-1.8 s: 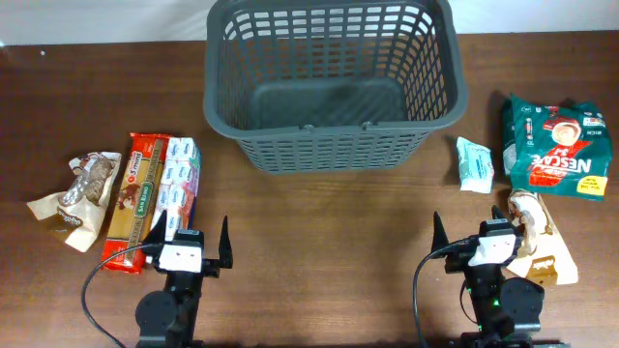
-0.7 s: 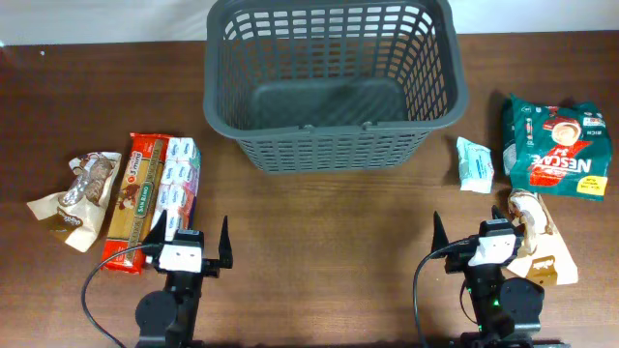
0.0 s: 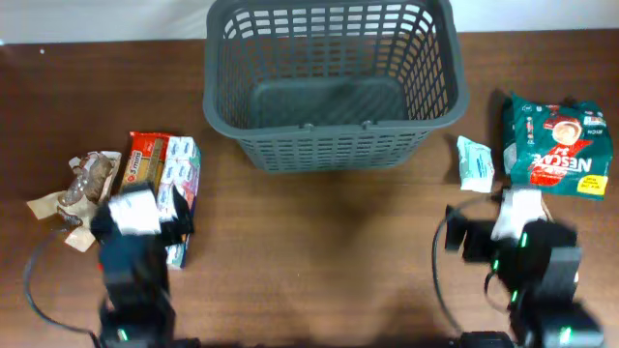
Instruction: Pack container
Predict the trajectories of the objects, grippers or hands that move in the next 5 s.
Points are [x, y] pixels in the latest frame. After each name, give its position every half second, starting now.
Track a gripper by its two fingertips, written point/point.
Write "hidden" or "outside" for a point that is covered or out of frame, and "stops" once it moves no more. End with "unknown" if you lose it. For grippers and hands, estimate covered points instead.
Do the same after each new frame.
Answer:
green Nescafe bag: [556, 148] [556, 148] [556, 148] [556, 147] [555, 146] [556, 141] [554, 100] [468, 52] [344, 67] [344, 87] [350, 91]
left gripper: [104, 191]/[175, 185] [100, 168]/[162, 171] [95, 145]/[148, 158] [93, 135]/[143, 153] stops
right gripper: [450, 205]/[513, 193] [479, 169]/[538, 167] [508, 132]/[564, 140] [514, 125]/[570, 135] [509, 133]/[563, 141] [521, 130]/[553, 135] [531, 94]/[556, 98] [461, 62]/[480, 58] [339, 76]/[353, 62] [366, 73]/[393, 54] [445, 83]/[490, 68]

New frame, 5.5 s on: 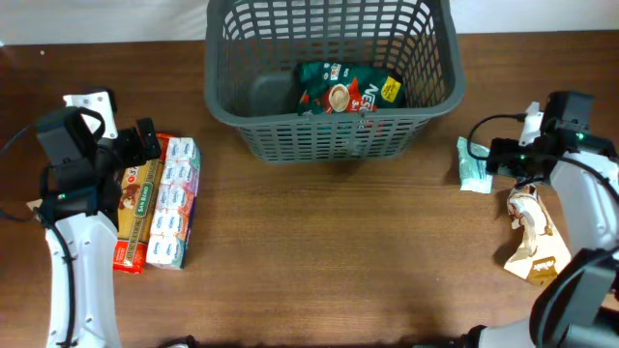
beige and brown pouch: [540, 238] [540, 238] [538, 232] [556, 201] [497, 89] [385, 51] [359, 79] [361, 89] stops
small teal packet: [475, 165] [475, 165] [475, 165] [475, 165] [475, 165] [475, 165] [475, 165] [475, 165] [475, 165] [494, 138] [518, 104]
right gripper: [492, 166]/[542, 176] [507, 208]/[554, 215] [520, 211]/[551, 216] [553, 175]/[567, 180] [508, 88]/[518, 83] [395, 66]/[404, 56] [363, 82]/[378, 71] [489, 60]/[536, 46] [506, 131]/[548, 139] [510, 133]/[541, 140] [520, 110]/[540, 109]

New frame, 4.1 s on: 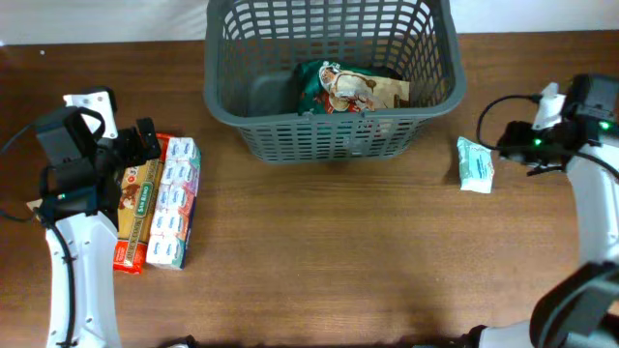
small teal packet: [475, 165] [499, 131] [522, 97] [485, 79] [408, 72] [330, 66] [347, 62] [361, 59] stops
left gripper: [93, 135]/[143, 153] [93, 135]/[143, 153] [93, 135]/[143, 153] [93, 135]/[143, 153] [93, 135]/[143, 153] [93, 135]/[143, 153] [93, 135]/[143, 153] [93, 135]/[143, 153] [100, 145]/[153, 159] [124, 176]/[180, 183] [140, 194]/[190, 198]
right gripper: [502, 151]/[542, 164] [512, 128]/[541, 134] [522, 106]/[540, 103] [483, 94]/[496, 87] [411, 90]/[422, 81] [339, 85]/[349, 75] [438, 89]/[478, 85] [544, 93]/[606, 97] [582, 102]/[617, 113] stops

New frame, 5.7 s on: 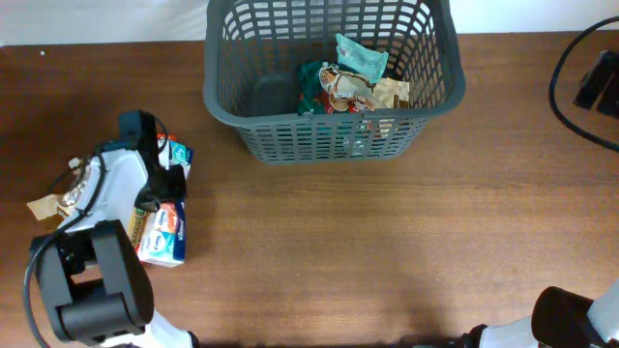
Kleenex tissue multipack: [166, 201] [131, 106] hidden [322, 75] [309, 79] stops
red and tan spaghetti packet: [137, 202] [137, 202] [137, 202] [137, 202] [137, 202] [137, 202] [137, 202] [137, 202] [135, 199] [144, 189] hidden
left gripper: [144, 192]/[182, 196] [119, 84]/[156, 94] [206, 19]/[223, 56] [310, 50]/[318, 90] [282, 28]/[301, 76] [82, 95]/[161, 104] [116, 177]/[172, 183] [114, 190]/[164, 195] [121, 188]/[153, 192] [131, 177]/[153, 181] [184, 65]/[201, 83]

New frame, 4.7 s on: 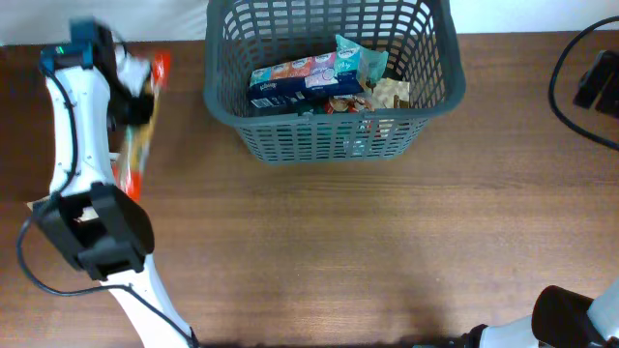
red and tan spaghetti packet: [139, 127] hidden [331, 70] [318, 110] [314, 120] stops
beige and brown pouch: [78, 200] [78, 200] [78, 200] [78, 200] [78, 200] [78, 200] [80, 198] [86, 192] [96, 183] [104, 176] [107, 176]
left gripper: [126, 115]/[149, 119] [222, 31]/[236, 58] [310, 51]/[315, 79] [309, 55]/[324, 95] [137, 105]/[189, 128] [51, 162]/[109, 173] [60, 189]/[106, 199] [73, 189]/[112, 199] [85, 180]/[114, 193] [95, 174]/[116, 189] [94, 172]/[117, 189]

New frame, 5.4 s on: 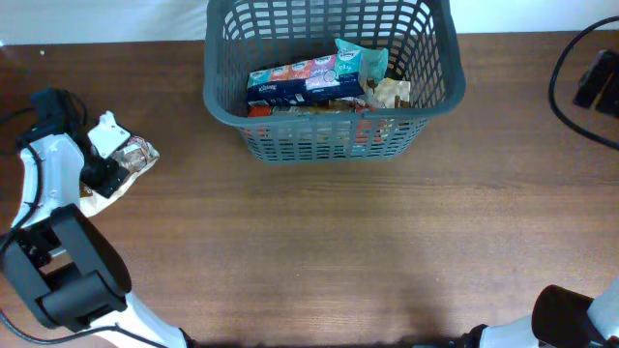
beige and brown pouch: [108, 176] [108, 176] [106, 173] [128, 97] hidden [271, 77] stops
left gripper: [85, 162]/[116, 189] [96, 167]/[121, 188] [106, 164]/[122, 177] [130, 86]/[144, 96] [228, 44]/[240, 56] [287, 60]/[304, 87] [177, 74]/[221, 92] [78, 82]/[144, 85] stops
right gripper: [580, 102]/[616, 113] [580, 102]/[616, 113] [580, 102]/[616, 113] [580, 102]/[616, 113] [580, 102]/[616, 113] [580, 102]/[616, 113] [580, 102]/[616, 113] [580, 102]/[616, 113] [550, 102]/[598, 112] [490, 137]/[554, 145] [467, 191]/[530, 196]

